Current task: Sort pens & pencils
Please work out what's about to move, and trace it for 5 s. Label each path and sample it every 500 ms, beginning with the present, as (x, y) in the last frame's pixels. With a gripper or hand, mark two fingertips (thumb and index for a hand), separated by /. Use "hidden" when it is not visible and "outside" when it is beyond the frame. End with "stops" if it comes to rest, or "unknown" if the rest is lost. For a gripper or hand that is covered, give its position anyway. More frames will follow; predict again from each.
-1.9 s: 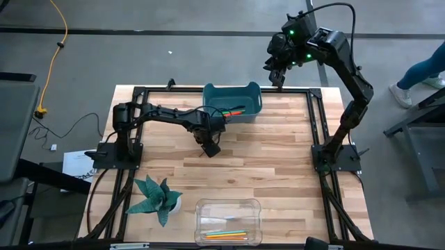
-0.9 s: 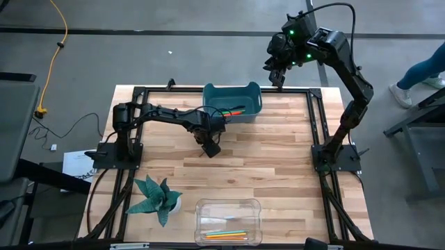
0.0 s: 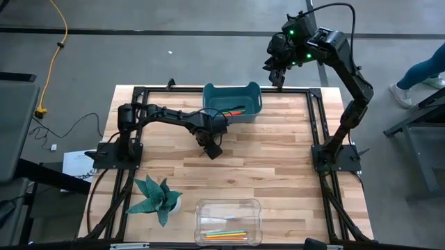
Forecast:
robot's left gripper: (207, 147)/(209, 150) (206, 146)/(208, 149) (206, 146)/(208, 149) (210, 144)/(211, 145) (213, 147)/(214, 150) (211, 150)/(213, 153) (212, 151)/(213, 154) (210, 154)/(212, 156) stops

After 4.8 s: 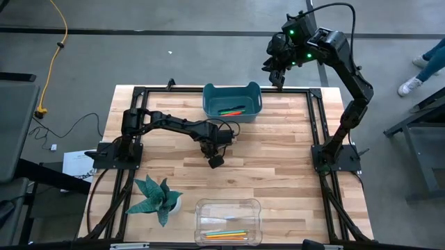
dark pencil: (219, 147) (219, 148) (220, 152) (219, 164) (221, 180) (229, 194) (232, 212) (230, 213) (228, 214) (227, 212) (227, 209)
robot's left gripper: (210, 155)/(210, 155) (210, 153)/(210, 153) (211, 152)/(211, 153) (210, 167)/(210, 168) (211, 177)/(211, 178) (220, 198)/(219, 199) (221, 213)/(221, 214) (218, 214)/(218, 215) (217, 214)/(216, 218) (223, 205)/(222, 210) (212, 156)/(211, 161)
robot's right gripper: (262, 69)/(263, 65) (262, 69)/(263, 65) (262, 69)/(263, 65) (262, 69)/(263, 65) (262, 69)/(263, 66) (262, 70)/(264, 67) (262, 73)/(264, 70) (263, 74)/(264, 71) (263, 74)/(264, 71) (261, 76)/(262, 73) (299, 73)/(296, 68)

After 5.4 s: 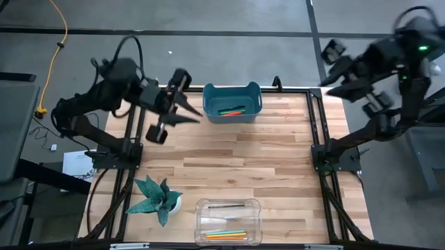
robot's left gripper: (202, 117)/(201, 121) (192, 92)/(191, 95) (187, 104)/(187, 108) (191, 126)/(191, 129) (189, 131)/(189, 133) (187, 133)/(187, 135) (183, 133)/(183, 136) (185, 136)/(185, 139) (188, 144)/(188, 146) (185, 157)/(185, 159) (179, 159)/(179, 161)
robot's right gripper: (327, 91)/(322, 84) (317, 91)/(314, 84) (297, 91)/(297, 86) (289, 109)/(288, 106) (283, 123)/(283, 120) (282, 131)/(282, 128) (281, 134)/(280, 131) (279, 137)/(278, 134) (277, 143)/(277, 139) (275, 151)/(275, 148) (275, 156)/(275, 153)

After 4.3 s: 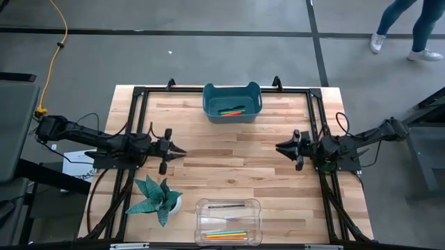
robot's left gripper: (187, 153)/(186, 155) (182, 158)/(182, 160) (176, 159)/(175, 161) (180, 153)/(180, 155) (182, 149)/(182, 151) (181, 153)/(181, 155) (180, 159)/(179, 161) (180, 158)/(179, 160) (180, 158)/(179, 160) (180, 158)/(179, 160) (181, 154)/(180, 156)
robot's right gripper: (275, 148)/(275, 146) (275, 155)/(275, 152) (275, 157)/(275, 155) stops

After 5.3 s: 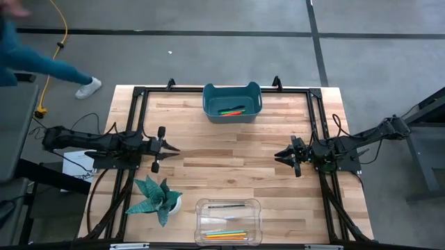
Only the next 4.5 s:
human hand: (14, 14)/(29, 13) outside outside outside outside (1, 199)/(10, 196) (1, 205)/(11, 199) (1, 210)/(12, 203) stops

